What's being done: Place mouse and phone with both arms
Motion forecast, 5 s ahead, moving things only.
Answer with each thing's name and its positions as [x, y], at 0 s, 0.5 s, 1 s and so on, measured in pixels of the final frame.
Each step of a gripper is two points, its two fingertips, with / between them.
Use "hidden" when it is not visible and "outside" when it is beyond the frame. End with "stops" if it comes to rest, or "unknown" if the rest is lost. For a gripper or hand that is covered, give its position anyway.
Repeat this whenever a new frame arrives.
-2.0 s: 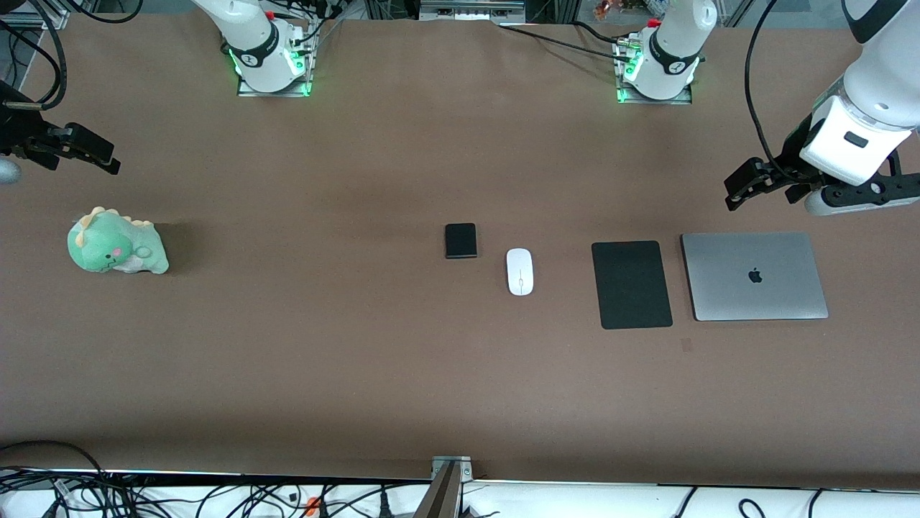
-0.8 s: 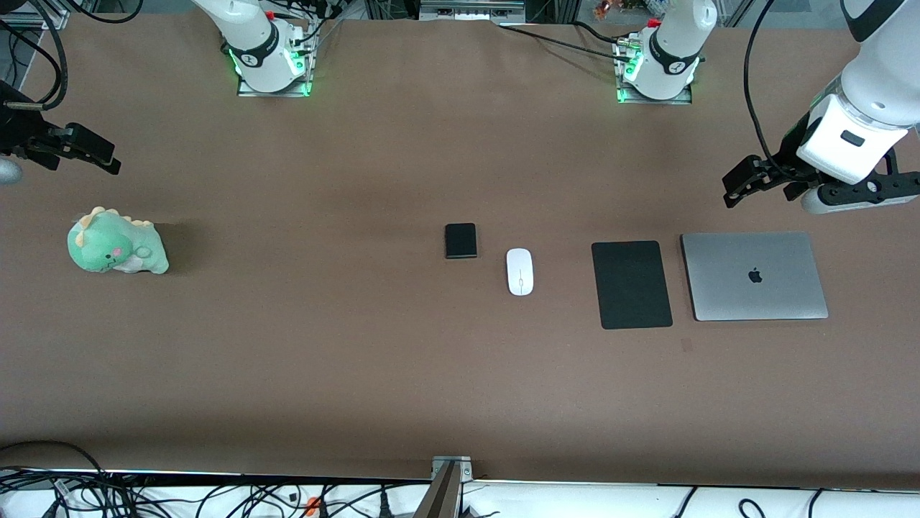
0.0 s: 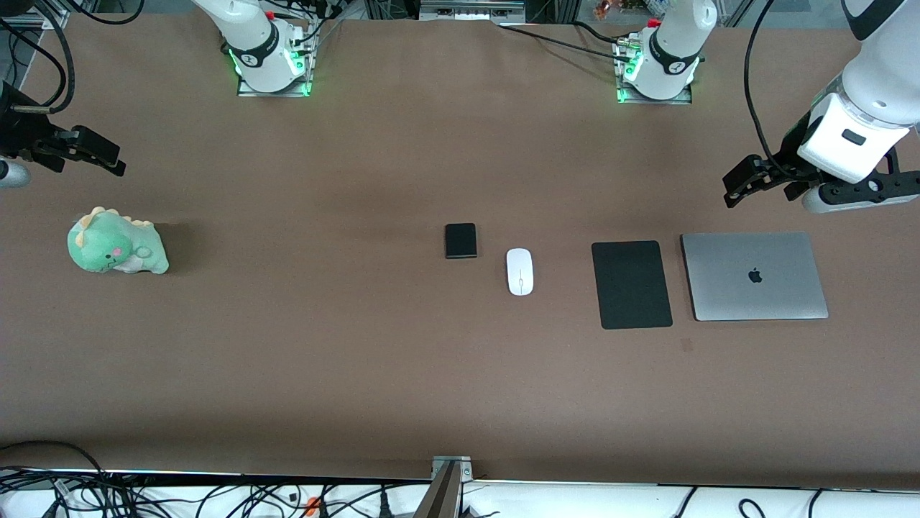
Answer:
robot's left gripper: [729, 202]/[784, 195] [729, 202]/[784, 195] [729, 201]/[784, 195] [702, 194]/[758, 191] [679, 197]/[733, 195] [633, 203]/[684, 209] [538, 229]/[582, 232] [494, 248]/[533, 249] [495, 259]/[533, 261] stops
robot's right gripper: [65, 167]/[121, 171] [73, 173]/[127, 177] [78, 173]/[133, 177] [108, 176]/[159, 180] [121, 164]/[171, 175] stops

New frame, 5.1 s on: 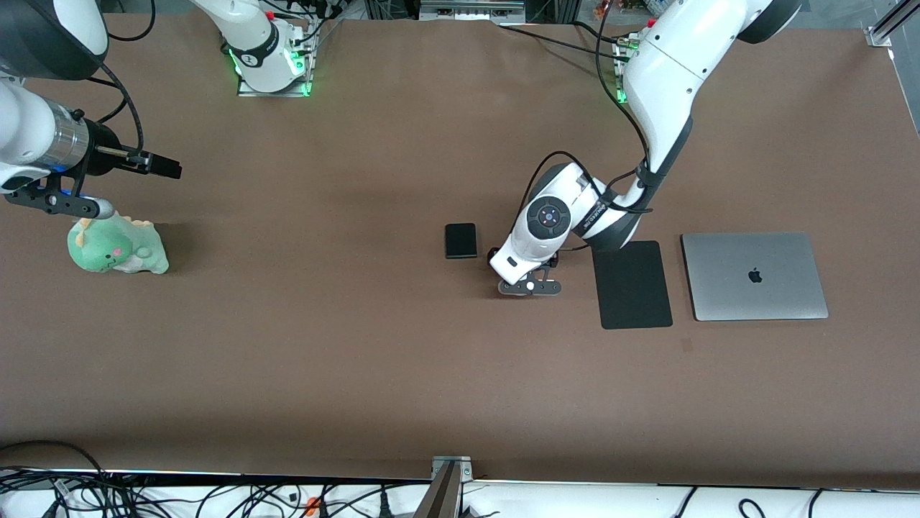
robot's left gripper: [499, 264]/[536, 265] [505, 265]/[529, 266] [550, 279]/[575, 279] [615, 279]/[640, 280] [618, 278]/[644, 279] [625, 288]/[663, 289] [685, 287]/[732, 294] [740, 227]/[799, 230] [757, 177]/[821, 175] [741, 166]/[803, 166] [739, 170]/[801, 170]
robot's right gripper: [127, 162]/[177, 173] [128, 163]/[178, 173] [128, 163]/[178, 173] [155, 173]/[203, 181] [252, 203]/[298, 207] [347, 228]/[389, 232] [403, 236]/[442, 237] [429, 237]/[466, 236] [442, 237]/[478, 236] [444, 247]/[479, 244] [442, 252]/[471, 249]

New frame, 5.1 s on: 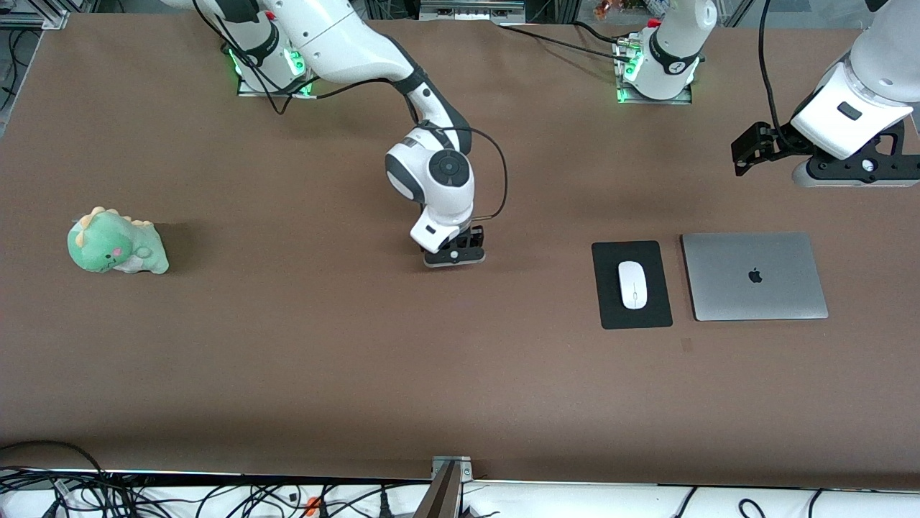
small black phone: [459, 243] [409, 273] [306, 289] [219, 270] [197, 262] [201, 263] stops
robot's right gripper: [434, 255]/[464, 252] [383, 280]/[414, 273] [286, 287]/[319, 282] [200, 273]/[233, 272] [178, 264]/[209, 266] [183, 267]/[213, 270] [187, 268]/[224, 271] [179, 269]/[217, 272] [159, 258]/[199, 260] [125, 224]/[169, 225] [74, 171]/[124, 172]

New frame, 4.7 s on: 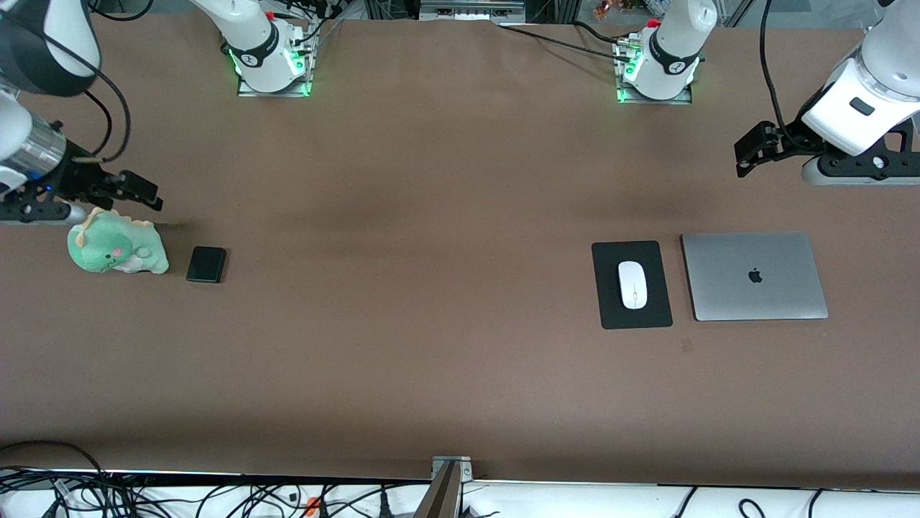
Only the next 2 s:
robot's right gripper: [111, 204]/[157, 204] [46, 148]/[101, 149] [49, 132]/[106, 136] stops

